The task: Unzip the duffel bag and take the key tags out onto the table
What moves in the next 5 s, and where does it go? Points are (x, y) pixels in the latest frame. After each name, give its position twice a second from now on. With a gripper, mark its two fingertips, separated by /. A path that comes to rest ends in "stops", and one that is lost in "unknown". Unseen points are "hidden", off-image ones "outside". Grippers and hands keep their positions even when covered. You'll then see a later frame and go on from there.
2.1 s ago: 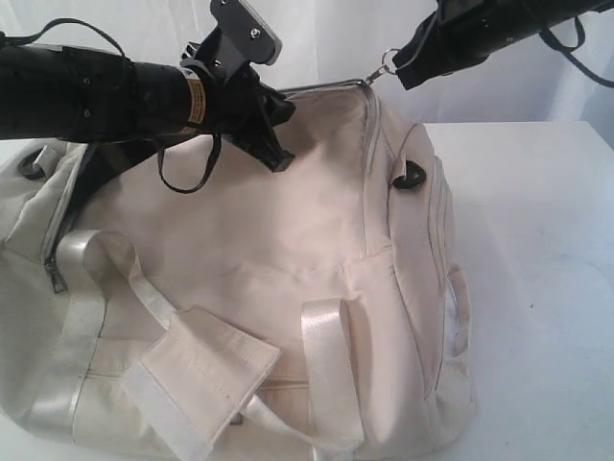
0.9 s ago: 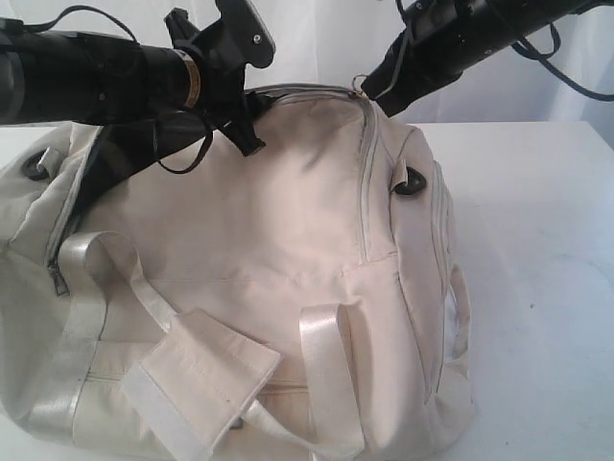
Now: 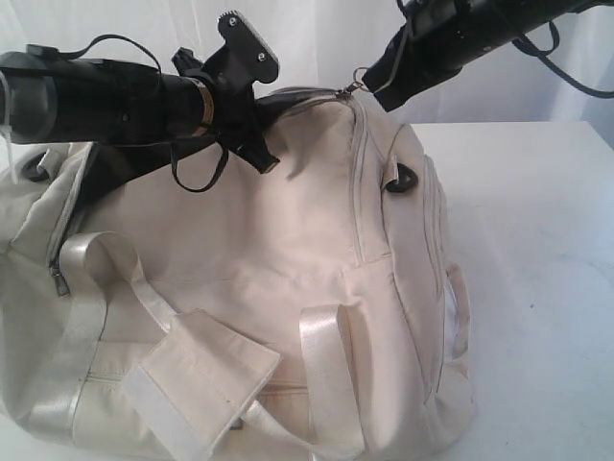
cream duffel bag: (240, 286) (240, 286) (235, 285) (225, 283) (236, 286) stops
robot's left gripper: (302, 108)/(305, 112) (298, 101)/(301, 104) (283, 96)/(287, 99) (276, 93)/(280, 96) (317, 123)/(320, 127) (318, 123)/(321, 127) (318, 123)/(321, 127) (318, 123)/(321, 127) (318, 123)/(321, 127) (314, 123)/(317, 127) (300, 119)/(303, 122)
robot's right gripper: (366, 84)/(367, 83) (391, 106)/(391, 105) (415, 56)/(415, 55) (398, 64)/(428, 33) (363, 128)/(378, 92) (361, 140)/(375, 105) (352, 131)/(366, 98) (344, 133)/(358, 111) (348, 148)/(354, 139) (360, 142)/(364, 136) (368, 122)/(373, 116)

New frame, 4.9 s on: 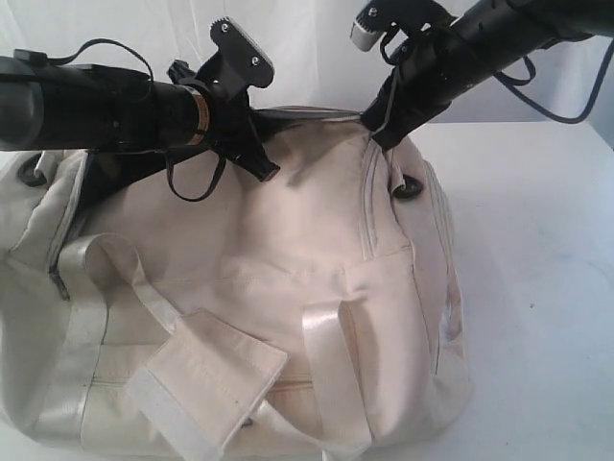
cream duffel bag: (236, 286) (238, 289) (241, 292) (208, 270) (182, 258) (227, 268) stops
robot's left gripper: (301, 119)/(304, 122) (300, 114)/(303, 117) (311, 105)/(314, 109) (268, 74)/(271, 77) (219, 91)/(223, 93) (307, 126)/(310, 129) (307, 127)/(310, 130) (307, 127)/(309, 130) (303, 125)/(305, 128) (283, 112)/(286, 115) (271, 111)/(274, 113)
robot's right gripper: (368, 125)/(372, 119) (377, 126)/(384, 120) (395, 134)/(401, 130) (450, 137)/(451, 135) (425, 84)/(430, 80) (361, 98)/(387, 76) (358, 127)/(374, 104) (348, 133)/(361, 113) (343, 110)/(345, 108) (367, 95)/(368, 93) (390, 101)/(391, 100)

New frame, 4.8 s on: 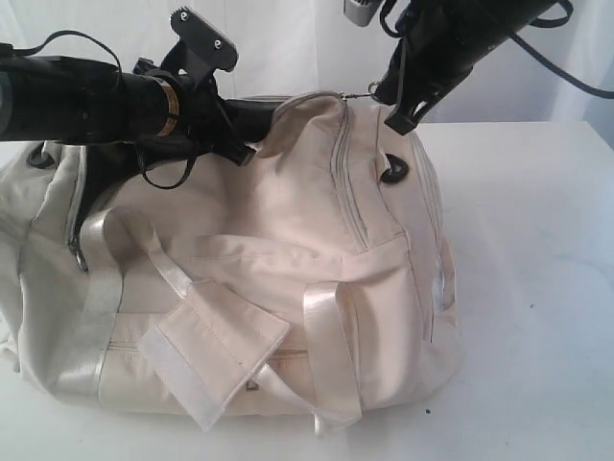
cream duffel bag: (231, 265) (231, 267) (231, 263) (231, 262) (231, 262) (231, 262) (231, 262) (230, 261) (224, 256) stops
robot's left gripper: (268, 110)/(272, 113) (272, 110)/(276, 112) (268, 57)/(293, 84) (347, 103)/(368, 149) (354, 76)/(383, 112) (371, 95)/(376, 100) (368, 90)/(373, 94) (336, 74)/(342, 78) (310, 74)/(316, 77) stops
robot's right gripper: (385, 98)/(385, 97) (395, 120)/(396, 119) (400, 99)/(401, 98) (389, 94)/(389, 93) (385, 105)/(385, 104) (383, 105)/(383, 104) (391, 124)/(392, 123) (416, 158)/(416, 158) (395, 133)/(396, 131) (318, 109)/(345, 85) (297, 107)/(325, 88)

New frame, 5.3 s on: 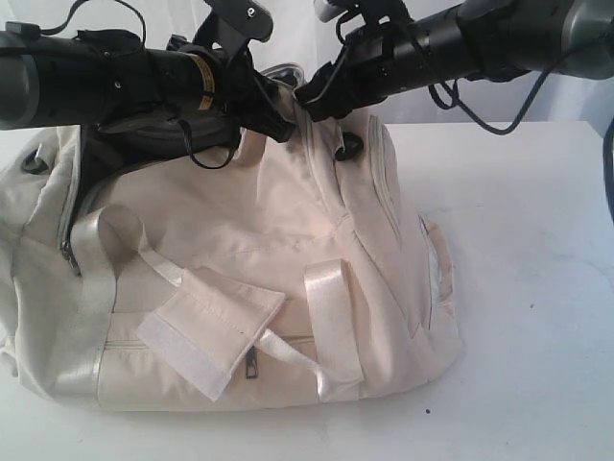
robot's left gripper: (309, 74)/(315, 78) (307, 75)/(313, 78) (301, 77)/(307, 81) (288, 81)/(294, 85) (281, 84)/(287, 87) (283, 59)/(290, 62) (283, 74)/(289, 77) (280, 58)/(287, 60) (273, 58)/(279, 61) (281, 51)/(288, 53) outside
robot's right gripper: (297, 102)/(325, 82) (284, 126)/(309, 102) (290, 105)/(295, 98) (318, 166)/(320, 158) (339, 185)/(341, 176) (362, 176)/(365, 168) (362, 181)/(386, 144) (279, 95)/(322, 73) (252, 155)/(287, 130) (266, 143)/(281, 133) (281, 137)/(282, 136)

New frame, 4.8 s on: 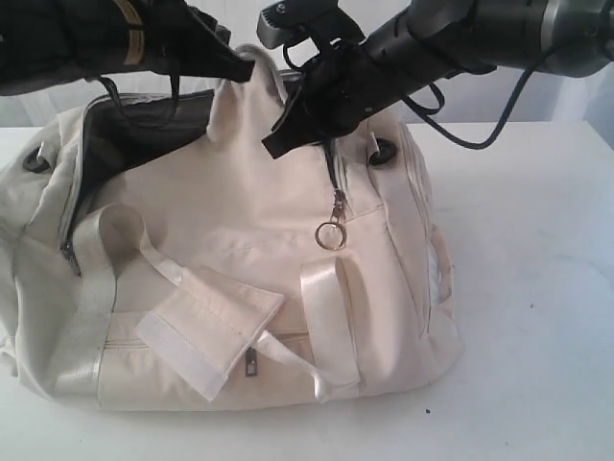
cream duffel bag: (226, 250) (227, 253) (226, 258) (225, 260) (225, 265) stops
robot's left gripper: (256, 15)/(281, 22) outside/(160, 10) outside outside stops
robot's right gripper: (275, 137)/(276, 136) (286, 159)/(286, 159) (216, 245)/(216, 243) (115, 439)/(144, 340) outside outside (149, 223)/(166, 201) (192, 257)/(192, 257) (77, 264)/(77, 264) (167, 245)/(168, 245) (148, 266)/(149, 266)

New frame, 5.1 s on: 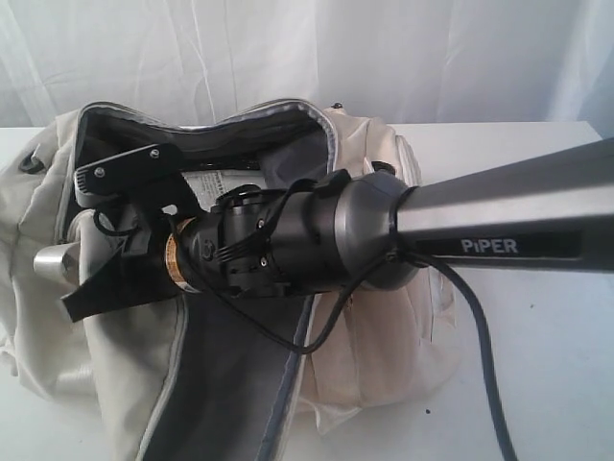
cream duffel bag: (223, 269) (223, 269) (223, 269) (223, 269) (223, 269) (218, 277) stops
robot's right gripper: (119, 268)/(119, 268) (39, 320)/(39, 320) (40, 270)/(66, 258) (128, 287)/(188, 275) (147, 329)/(170, 323) (1, 426)/(5, 422) outside/(17, 397) (79, 213)/(143, 172) (167, 225)/(206, 197) (226, 241)/(273, 211) (276, 256)/(321, 223)

